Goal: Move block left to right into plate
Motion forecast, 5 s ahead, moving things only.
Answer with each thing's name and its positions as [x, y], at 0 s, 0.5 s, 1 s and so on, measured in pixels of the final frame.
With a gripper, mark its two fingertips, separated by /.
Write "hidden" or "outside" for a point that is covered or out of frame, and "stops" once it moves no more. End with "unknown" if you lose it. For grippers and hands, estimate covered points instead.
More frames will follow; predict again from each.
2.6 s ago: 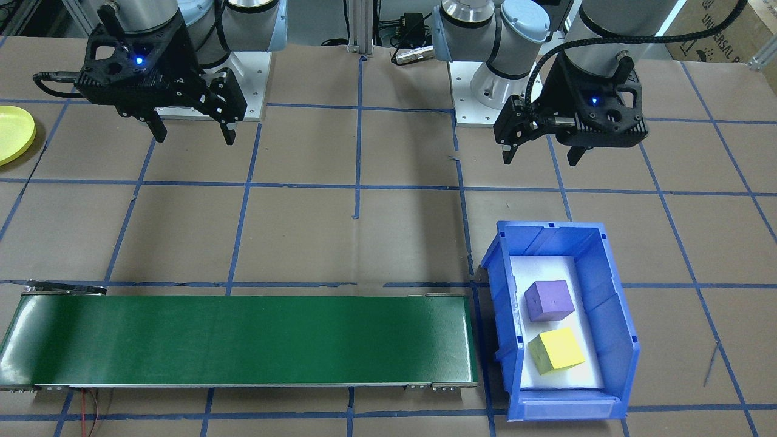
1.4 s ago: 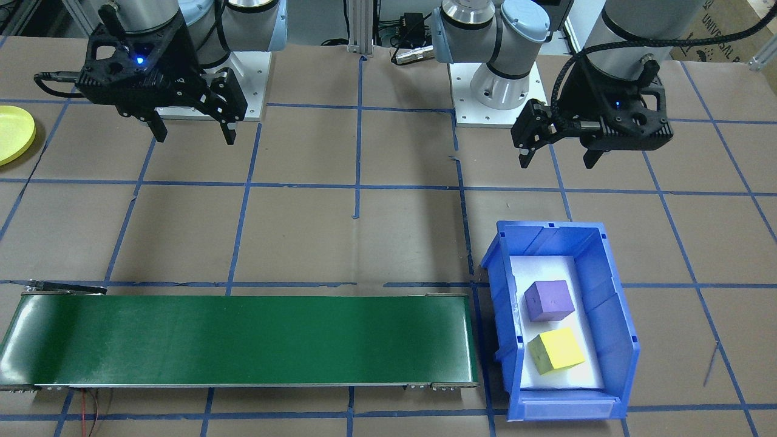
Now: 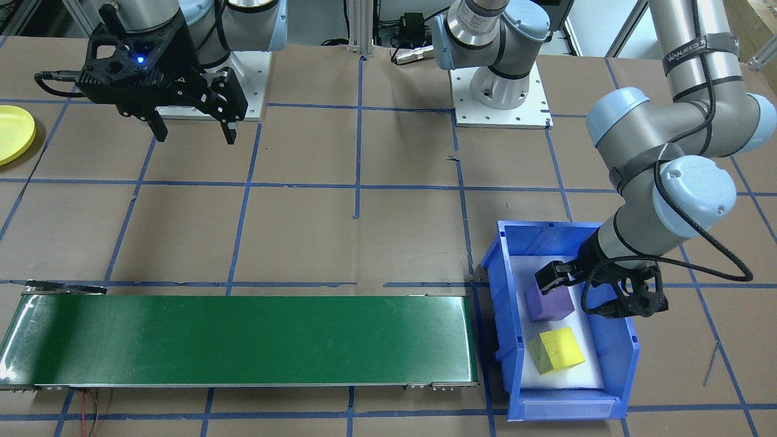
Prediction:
purple block: [549, 300] [549, 300] [551, 299] [558, 296] [525, 297] [477, 300] [448, 317] [428, 326] [409, 330] [390, 334] [370, 334]
right gripper: [543, 289]/[595, 306] [532, 294]/[580, 314] [530, 297]/[575, 315] [542, 295]/[588, 303] [509, 296]/[555, 299] [457, 298]/[504, 298] [429, 313]/[476, 312] [457, 327]/[505, 323] [506, 339]/[559, 331] [556, 350]/[613, 339] [550, 355]/[603, 346]

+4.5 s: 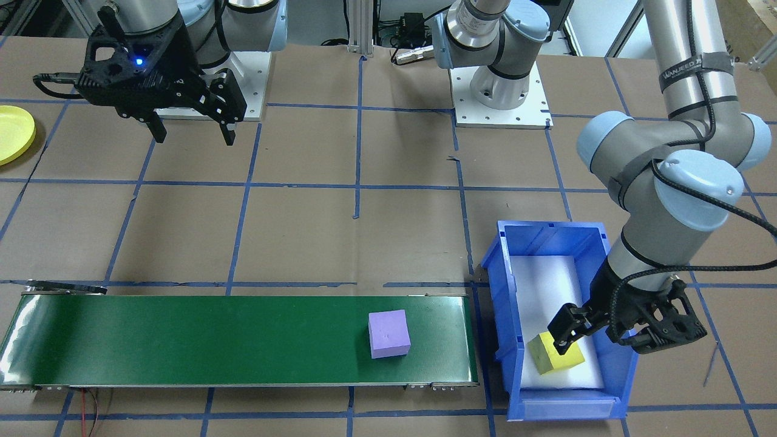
purple block: [388, 334] [369, 334] [350, 334] [331, 334] [312, 334] [293, 334] [274, 335] [254, 335] [235, 335] [222, 335] [201, 335]
yellow block: [556, 351] [556, 351] [556, 351] [550, 343] [544, 334] [517, 325] [452, 318] [436, 326] [422, 334] [410, 334] [389, 334]
left gripper: [161, 142]/[231, 144] [158, 143]/[227, 146] [155, 143]/[224, 147] [144, 165]/[214, 171] [132, 191]/[202, 200] [108, 229]/[175, 238] [60, 289]/[118, 291] [49, 311]/[103, 308] [39, 330]/[90, 322] stops
right gripper: [560, 351]/[617, 340] [550, 356]/[602, 347] [540, 361]/[588, 353] [532, 353]/[582, 341] [524, 342]/[578, 325] [497, 332]/[552, 314] [433, 324]/[481, 312] [435, 325]/[483, 314] [440, 325]/[489, 315] [465, 271]/[524, 265] [490, 213]/[550, 207]

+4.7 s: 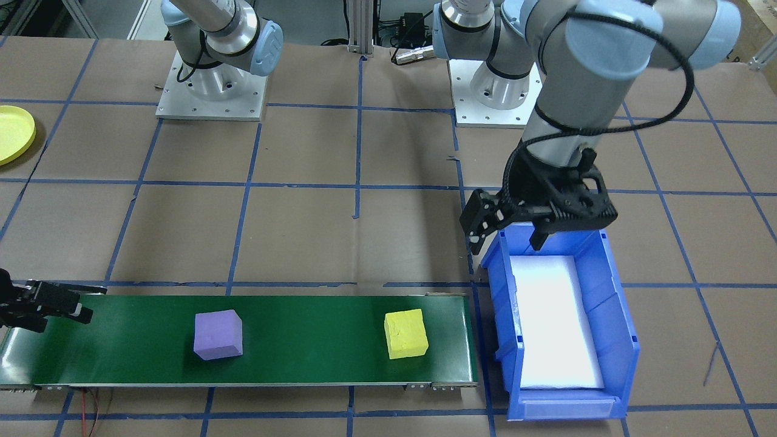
purple block: [217, 335] [192, 335] [173, 335] [156, 335] [137, 335] [119, 336] [100, 336] hidden hidden hidden hidden
yellow block: [406, 334] [381, 334] [363, 334] [345, 334] [328, 334] [311, 334] [293, 334] [271, 334] [249, 334] [227, 334] [208, 334]
left gripper: [39, 328]/[90, 319] [39, 328]/[89, 319] [39, 327]/[89, 319] [40, 327]/[89, 319] [50, 328]/[99, 319] [60, 329]/[110, 319] [70, 330]/[121, 319] outside outside outside outside
right gripper: [474, 252]/[535, 248] [498, 193]/[557, 186] [506, 177]/[566, 169] [513, 165]/[573, 157] [507, 165]/[567, 157] [500, 166]/[560, 158] stops

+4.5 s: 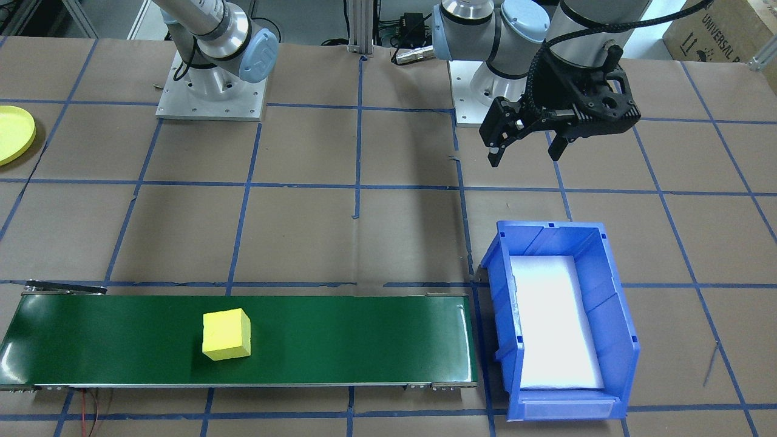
yellow block: [226, 334] [207, 334] [187, 335] [168, 335] [147, 335] [126, 335] [105, 336] [85, 337] [70, 337] hidden hidden

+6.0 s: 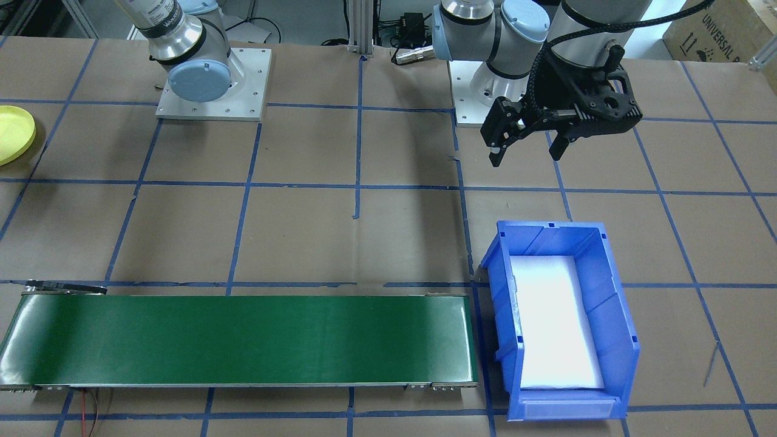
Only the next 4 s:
left gripper: outside outside outside outside [8, 144]/[23, 153] [59, 136]/[125, 152] [94, 137]/[160, 150] [129, 138]/[195, 149] [153, 138]/[220, 148]
right gripper: [495, 166]/[555, 159] [495, 166]/[555, 159] [496, 166]/[555, 159] [496, 166]/[556, 160] [497, 166]/[557, 160] [501, 168]/[560, 160] [509, 169]/[569, 161] [517, 170]/[577, 161] [523, 171]/[583, 161]

